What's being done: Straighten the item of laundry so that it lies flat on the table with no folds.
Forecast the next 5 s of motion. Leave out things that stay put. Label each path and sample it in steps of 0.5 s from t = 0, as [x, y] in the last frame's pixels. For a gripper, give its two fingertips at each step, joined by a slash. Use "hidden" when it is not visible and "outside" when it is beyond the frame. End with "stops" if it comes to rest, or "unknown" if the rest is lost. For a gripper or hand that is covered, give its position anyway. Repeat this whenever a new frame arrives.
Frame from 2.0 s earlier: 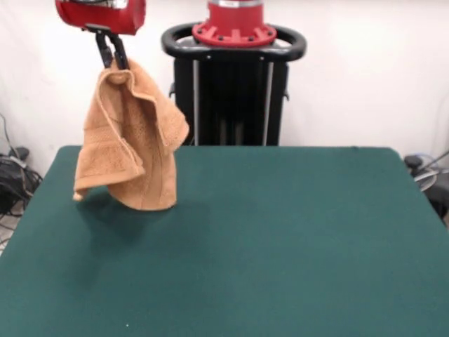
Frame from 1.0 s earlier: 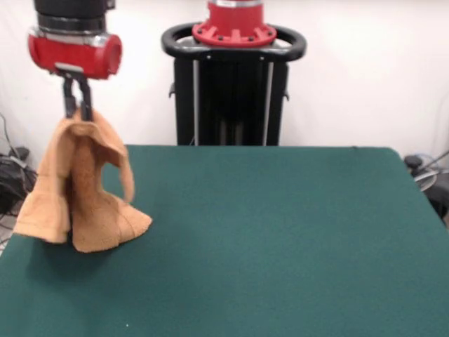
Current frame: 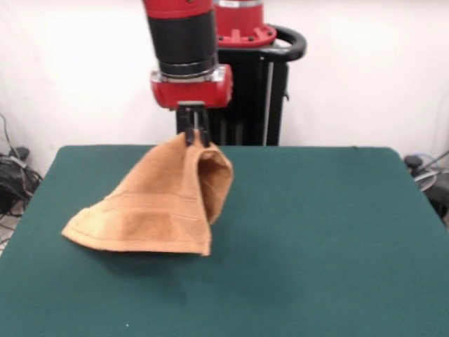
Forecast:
orange towel: [160, 201] [217, 202] [278, 197] [311, 182] [314, 172] [300, 177] [297, 184] stops
gripper: [197, 144]/[197, 144] [261, 146]/[261, 146] [331, 148]/[331, 148] [359, 116]/[359, 116] [349, 104]/[349, 104] [339, 102]/[319, 104] [330, 93]/[307, 95] [310, 97]/[284, 97] [267, 120]/[240, 119] [237, 141]/[210, 137] [186, 175]/[163, 170]

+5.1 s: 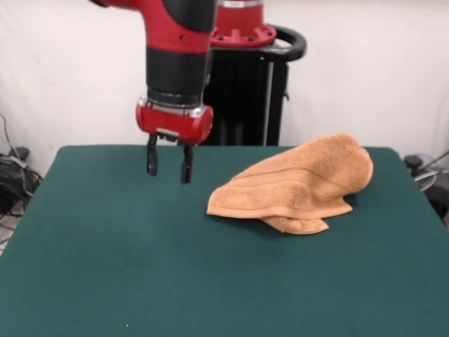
orange towel: [297, 184] [297, 184] [297, 184] [297, 184] [299, 185] [301, 185] [301, 184] [288, 187] [252, 196] [229, 188] [222, 156]
gripper: [184, 179]/[161, 174] [201, 186]/[179, 182] [229, 183]/[207, 180] [234, 200]/[214, 197] [243, 205]/[223, 203] [242, 204]/[229, 203] [239, 198]/[239, 198] [217, 187]/[217, 187] [166, 180]/[166, 180] [151, 155]/[151, 155] [183, 74]/[183, 74]

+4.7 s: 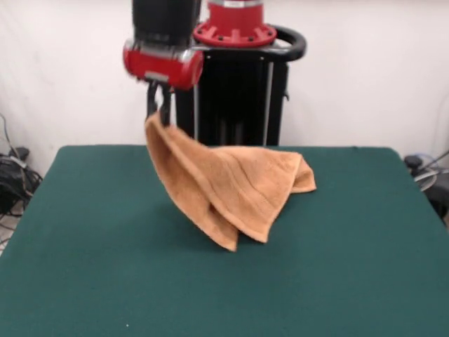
orange towel: [224, 181] [221, 140] [227, 171] [231, 206] [234, 221] [241, 229] [245, 242] [244, 250] stops
gripper: [160, 127]/[160, 127] [193, 50]/[193, 50] [202, 65]/[202, 65] [176, 173]/[176, 173] [185, 209]/[185, 209] [235, 225]/[235, 225] [303, 219]/[274, 219] [269, 191]/[240, 190] [260, 179]/[232, 178] [245, 201]/[219, 199] [220, 204]/[195, 201]

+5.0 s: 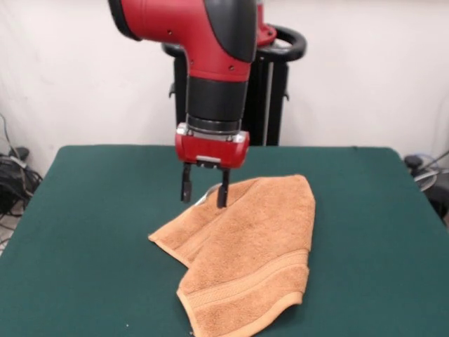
orange towel: [244, 250] [244, 250] [244, 250] [244, 249] [243, 249] [238, 248] [215, 244] [170, 231] [144, 218] stops
gripper: [221, 203]/[196, 200] [201, 216]/[178, 212] [200, 227]/[179, 224] [194, 228]/[186, 227] [190, 227]/[190, 227] [190, 227]/[190, 227] [162, 214]/[162, 214] [113, 181]/[113, 181] [95, 173]/[95, 173] [108, 180]/[90, 173] [135, 165]/[114, 158]

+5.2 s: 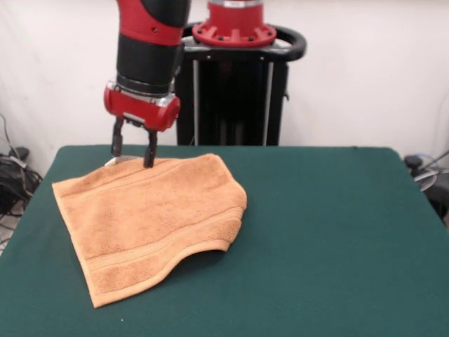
gripper: [146, 164]/[124, 156] [175, 182]/[153, 174] [201, 210]/[179, 203] [216, 219]/[195, 213] [198, 211]/[177, 205] [155, 210]/[135, 202] [143, 226]/[125, 220] [144, 226]/[125, 220] [145, 228]/[126, 223] [133, 235]/[112, 230] [112, 261]/[91, 255]

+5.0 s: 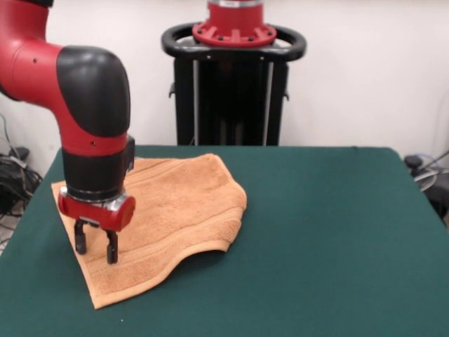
orange towel: [143, 218] [143, 218] [144, 219] [144, 219] [142, 222] [131, 235] [118, 251] stops
gripper: [113, 258]/[91, 252] [115, 269]/[93, 263] [111, 268]/[95, 264] [102, 266]/[102, 266] [99, 270]/[99, 270] [80, 284]/[80, 284] [60, 308]/[60, 308] [63, 297]/[48, 294] [54, 255]/[24, 248] [68, 199]/[41, 193] [116, 192]/[95, 188]

